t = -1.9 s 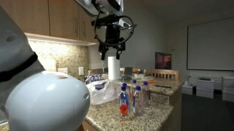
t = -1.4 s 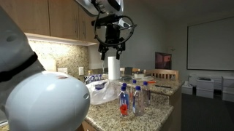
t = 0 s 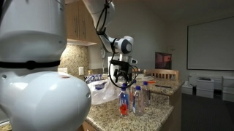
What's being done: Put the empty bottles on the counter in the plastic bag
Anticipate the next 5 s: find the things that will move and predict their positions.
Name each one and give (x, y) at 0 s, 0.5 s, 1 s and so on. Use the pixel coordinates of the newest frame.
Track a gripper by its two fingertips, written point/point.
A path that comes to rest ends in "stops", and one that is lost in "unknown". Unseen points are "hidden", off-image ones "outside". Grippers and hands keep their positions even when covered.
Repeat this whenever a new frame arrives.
clear Fiji bottle with blue cap: (125, 97) (125, 97) (125, 97) (125, 97) (123, 93) (117, 84) (107, 88) (99, 88) (97, 90) (100, 94) (101, 96)
clear Fiji bottle with red flower label: (124, 102) (124, 102) (124, 102) (124, 102) (124, 102) (124, 102) (124, 102) (121, 99) (110, 103) stops
gripper: (126, 86)/(117, 83) (129, 84)/(121, 82) (126, 87)/(119, 85) (125, 88)/(122, 87) (125, 87)/(122, 86) (121, 78)/(118, 77) (112, 87)/(109, 84) (102, 87)/(100, 84) (98, 86)/(96, 81) (101, 86)/(97, 78) (109, 84)/(103, 76)

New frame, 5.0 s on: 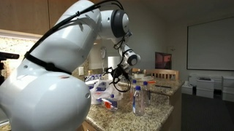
clear bottle with blue cap: (138, 102) (140, 103) (141, 107) (143, 113) (144, 116) stops
gripper: (109, 84)/(103, 76) (115, 88)/(106, 80) (112, 92)/(100, 88) (119, 95)/(107, 95) (125, 97)/(114, 99) (121, 93)/(112, 96) (112, 91)/(103, 94) (107, 96)/(98, 98) (105, 97)/(97, 99) (108, 96)/(99, 98) (109, 97)/(101, 99)

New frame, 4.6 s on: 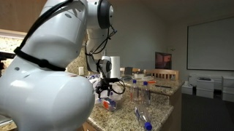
clear Fiji bottle with red flower label: (108, 104) (107, 105) (107, 105) (106, 101) (105, 97) (99, 91) (98, 89) (98, 87) stops
gripper: (108, 96)/(100, 98) (109, 98)/(101, 99) (109, 98)/(101, 100) (107, 100)/(103, 101) (109, 94)/(105, 94) (104, 87)/(100, 86) (107, 87)/(103, 86) (112, 86)/(108, 85) (112, 87)/(110, 85) (112, 88)/(110, 86) (115, 91)/(113, 89)

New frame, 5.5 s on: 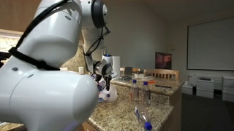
clear Fiji bottle with red flower label: (97, 87) (94, 88) (92, 89) hidden (93, 94) stops
gripper: (108, 91)/(108, 88) (111, 86)/(112, 81) (104, 86)/(107, 79) (104, 83)/(107, 77) (116, 83)/(117, 77) (123, 79)/(119, 73) (129, 79)/(123, 73) (137, 80)/(130, 77) (137, 82)/(132, 80) (136, 82)/(133, 81) (136, 80)/(133, 79)

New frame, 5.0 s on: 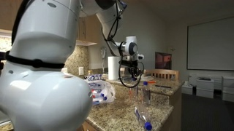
clear bottle with blue cap: (133, 90) (124, 81) (119, 80) (105, 83) (98, 87) (93, 87) (94, 89) (96, 89) stops
gripper: (136, 80)/(133, 79) (127, 73)/(125, 71) (123, 72)/(122, 69) (110, 75)/(110, 72) (104, 79)/(104, 76) (99, 78)/(100, 74) (104, 84)/(104, 81) (107, 79)/(107, 76) (103, 85)/(103, 79) (109, 83)/(107, 75) (124, 75)/(119, 68)

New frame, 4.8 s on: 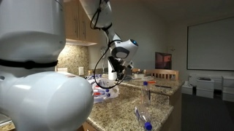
clear bottle with blue cap: (146, 94) (146, 94) (146, 94) (146, 94) (146, 94) (146, 94) (145, 93) (142, 89) (127, 80) (109, 80) (99, 84)
gripper: (116, 81)/(112, 73) (135, 69)/(129, 62) (144, 79)/(138, 73) (145, 81)/(139, 76) (145, 82)/(140, 78) (148, 85)/(144, 82) (146, 86)/(144, 84) (144, 81)/(143, 79) (129, 73)/(129, 70) (112, 77)/(113, 74) (107, 84)/(108, 81)

